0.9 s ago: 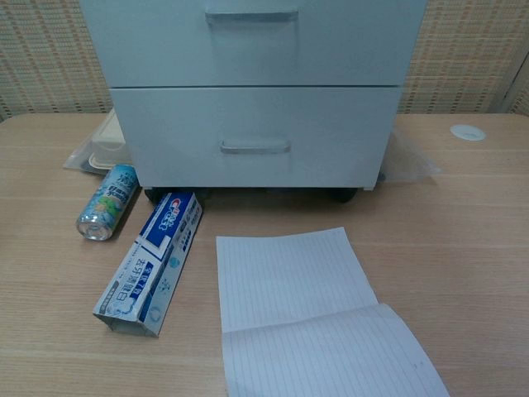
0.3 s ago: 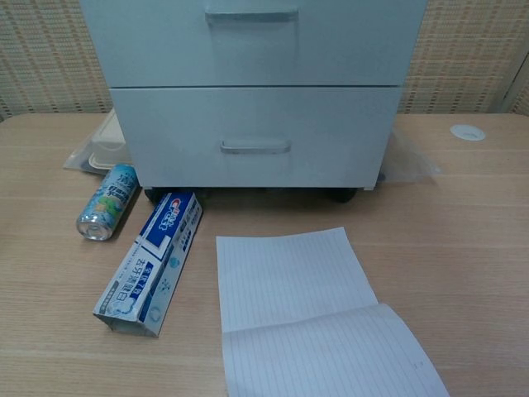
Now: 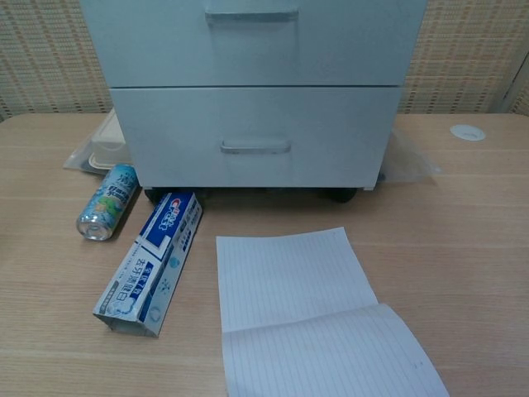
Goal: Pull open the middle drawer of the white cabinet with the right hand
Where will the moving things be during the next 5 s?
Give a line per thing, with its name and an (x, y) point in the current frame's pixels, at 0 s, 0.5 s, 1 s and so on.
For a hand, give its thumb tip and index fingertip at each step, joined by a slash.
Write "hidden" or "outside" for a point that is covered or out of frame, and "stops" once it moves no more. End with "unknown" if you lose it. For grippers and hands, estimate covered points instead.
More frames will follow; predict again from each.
white drawer with handle: (254, 29) (254, 29) (254, 29) (254, 29) (254, 29) (254, 30) (254, 33) (255, 40) (254, 50) (253, 60) (252, 70)
black robot hand: outside (466, 94)/(402, 20) (388, 68)/(329, 3) (335, 59)/(282, 1) (326, 62)/(278, 8) (324, 66)/(278, 11) (336, 73)/(278, 15) (348, 83)/(281, 21) (353, 94)/(281, 31) (356, 108)/(279, 44) (360, 125)/(277, 56)

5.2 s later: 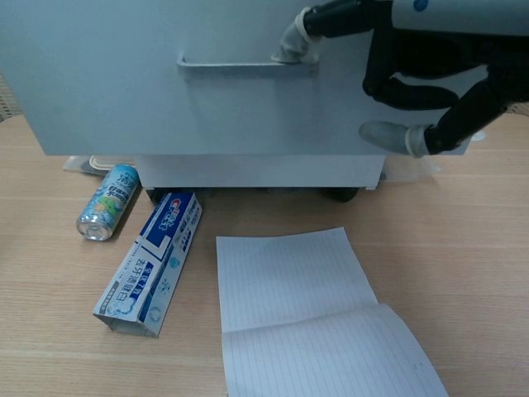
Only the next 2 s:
black robot hand: (362, 131)/(276, 60) (368, 113)/(260, 20) (374, 115)/(277, 0) (480, 142)/(417, 93) outside

